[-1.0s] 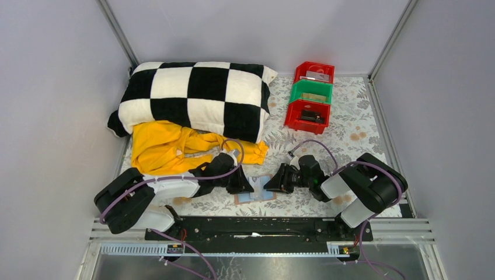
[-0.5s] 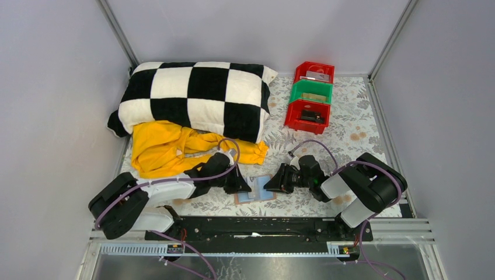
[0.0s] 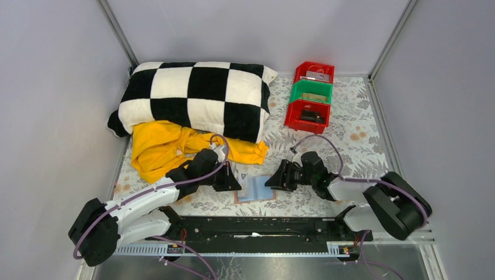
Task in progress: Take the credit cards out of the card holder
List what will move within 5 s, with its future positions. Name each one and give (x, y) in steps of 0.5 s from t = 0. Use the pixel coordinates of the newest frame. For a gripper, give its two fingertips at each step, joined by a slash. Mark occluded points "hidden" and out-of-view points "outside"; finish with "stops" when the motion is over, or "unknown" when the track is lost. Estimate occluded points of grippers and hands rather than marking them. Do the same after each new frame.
silver credit card: (243, 183) (251, 182) (256, 181) (269, 156) (296, 115) (309, 86) (310, 75) (312, 74) (313, 75) stops
robot's left gripper: (241, 188)/(241, 188) (250, 189)/(250, 189) (253, 183)/(253, 183) (243, 176)/(249, 176) (218, 154)/(228, 154) (212, 156)/(223, 157) (214, 156)/(225, 157) (217, 154)/(228, 155) (218, 154)/(229, 155) (220, 159)/(230, 159) (218, 173)/(228, 171)
robot's right gripper: (265, 184)/(271, 186) (258, 179)/(262, 180) (258, 181)/(258, 182) (260, 167)/(260, 167) (306, 110)/(306, 110) (313, 77)/(313, 77) (317, 71)/(317, 71) (315, 68)/(315, 70) (317, 69)/(318, 77) (318, 47)/(322, 55) (292, 132)/(303, 134)

